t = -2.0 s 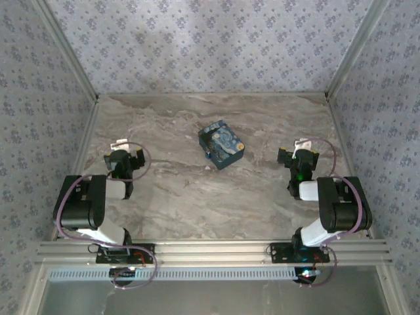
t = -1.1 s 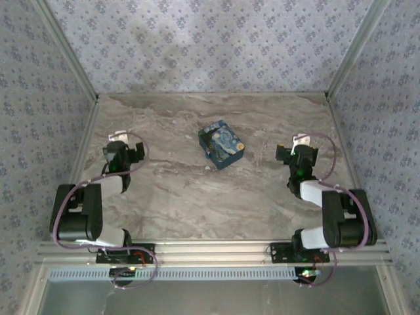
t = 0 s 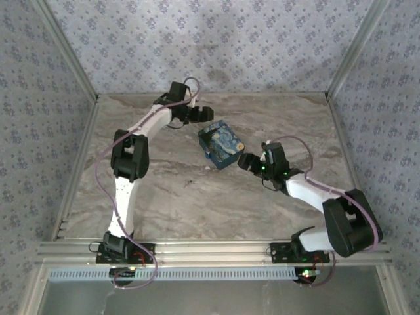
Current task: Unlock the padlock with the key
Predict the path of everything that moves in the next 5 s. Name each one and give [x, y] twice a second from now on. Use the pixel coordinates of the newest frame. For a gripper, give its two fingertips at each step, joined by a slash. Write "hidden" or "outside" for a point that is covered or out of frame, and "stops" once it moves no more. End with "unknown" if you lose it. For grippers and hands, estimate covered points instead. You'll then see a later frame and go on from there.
blue Starry Night box: [221, 144] [220, 145] [216, 146] [212, 145] stops
robot's left gripper: [198, 120]/[212, 117] [202, 134]/[214, 133] [196, 145]/[208, 143] [190, 148]/[204, 146] [177, 149]/[193, 147] [149, 182]/[165, 176] [148, 194]/[161, 185] [149, 195]/[161, 185] [148, 195]/[161, 185] [149, 195]/[161, 185] [172, 171]/[182, 165]
robot's right gripper: [240, 160]/[254, 166] [234, 143]/[244, 150] [231, 135]/[240, 141] [224, 128]/[233, 135] [232, 135]/[244, 140] [197, 167]/[205, 164] [185, 176]/[192, 172] [185, 181]/[191, 177] [189, 181]/[190, 180] [195, 180]/[195, 180] [215, 159]/[215, 159]

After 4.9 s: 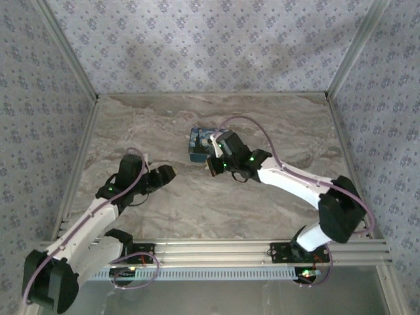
robot's left gripper: [164, 179]/[174, 172] [193, 155]/[202, 151] [203, 149]/[211, 147] [219, 143]/[225, 145] [225, 146]/[227, 147] [225, 146]/[230, 149] [229, 148]/[232, 151] [229, 150]/[230, 151] [227, 153]/[227, 154] [224, 150]/[228, 153] [227, 148]/[231, 152]
robot's right gripper: [209, 162]/[210, 162] [228, 153]/[228, 153] [229, 147]/[230, 147] [227, 141]/[227, 142] [228, 140]/[228, 140] [229, 139]/[229, 139] [229, 139]/[229, 139] [231, 138]/[231, 139] [230, 141]/[230, 141] stops

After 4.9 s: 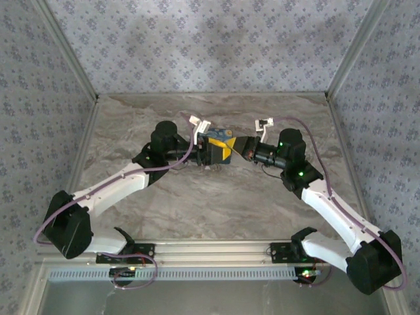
small metal keys on a ring: [228, 147] [230, 148] [230, 150] [230, 152] [230, 149] [230, 147] [230, 147] [229, 146] [230, 150] [229, 158] [226, 166]
robot's left gripper: [226, 147]/[230, 151] [229, 150]/[231, 152] [229, 152]/[229, 153] [227, 155]/[228, 156] [224, 149]/[229, 155] [228, 147]/[231, 152] [230, 150]/[231, 152] [230, 151]/[230, 151] [229, 154]/[229, 154] [227, 166]/[227, 166] [225, 171]/[225, 171]
robot's right gripper: [228, 142]/[228, 142] [228, 142]/[228, 142] [230, 141]/[230, 141] [231, 141]/[231, 142] [231, 142]/[231, 143] [230, 142]/[230, 143] [230, 142]/[230, 142] [231, 141]/[231, 141] [238, 144]/[240, 146] [236, 148]/[238, 149] [226, 159]/[228, 158]

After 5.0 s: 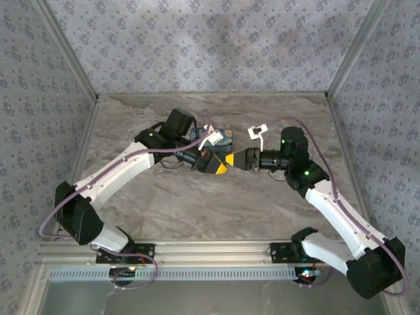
small metal keys on a ring: [226, 166] [224, 167] [225, 161] [226, 151] [226, 141] [227, 141] [227, 144] [227, 156] stops
robot's left gripper: [225, 171]/[225, 171] [225, 172]/[225, 172] [215, 160]/[217, 162] [210, 146]/[216, 148] [222, 138]/[224, 139] [223, 140]/[223, 140] [225, 143]/[225, 143] [224, 156]/[224, 156] stops
robot's right gripper: [226, 159]/[229, 158] [224, 163]/[224, 163] [228, 157]/[228, 157] [230, 144]/[231, 144] [228, 136]/[228, 136] [229, 137]/[229, 137] [242, 140]/[245, 140] [234, 149]/[236, 147] [225, 155]/[226, 153] stops

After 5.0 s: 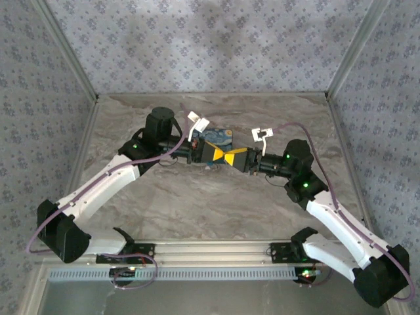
small metal keys on a ring: [225, 158] [225, 157] [225, 157] [225, 157] [215, 155] [215, 164] hidden hidden hidden hidden [219, 163]
robot's left gripper: [222, 154]/[222, 154] [222, 154]/[222, 154] [222, 155]/[222, 155] [222, 155]/[223, 156] [200, 148]/[213, 153] [195, 168]/[212, 171] [202, 163]/[219, 167] [208, 161]/[223, 165] [215, 160]/[228, 166] [211, 156]/[221, 157] [213, 157]/[220, 158]
robot's right gripper: [226, 156]/[227, 155] [226, 156]/[226, 155] [226, 157]/[226, 156] [227, 157]/[227, 157] [236, 142]/[236, 142] [229, 117]/[230, 117] [225, 112]/[225, 112] [225, 119]/[225, 119] stops

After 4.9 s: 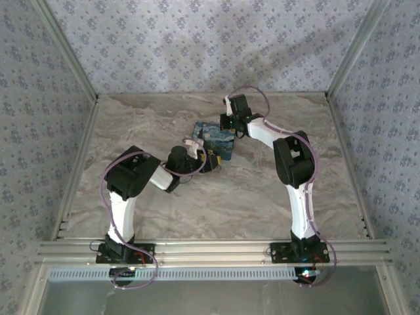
blue Starry Night box: [213, 140] [214, 141] [214, 141] [215, 142] [215, 143] [217, 144] [218, 146] [222, 152] [215, 150] [208, 147] [211, 146]
robot's left gripper: [212, 157]/[220, 158] [217, 158]/[224, 159] [218, 158]/[224, 159] [219, 159]/[224, 159] [220, 161]/[226, 161] [220, 161]/[222, 161] [219, 164]/[219, 163] [215, 169]/[215, 169] [211, 168]/[212, 168] [205, 163]/[205, 163] [214, 165]/[214, 165]
robot's right gripper: [223, 120]/[224, 120] [223, 120]/[224, 120] [222, 121]/[223, 121] [222, 121]/[222, 121] [221, 122]/[221, 122] [221, 122]/[221, 122] [221, 123]/[222, 123] [232, 120]/[233, 120] [244, 122]/[245, 123] [243, 145]/[244, 146] [236, 147]/[236, 147]

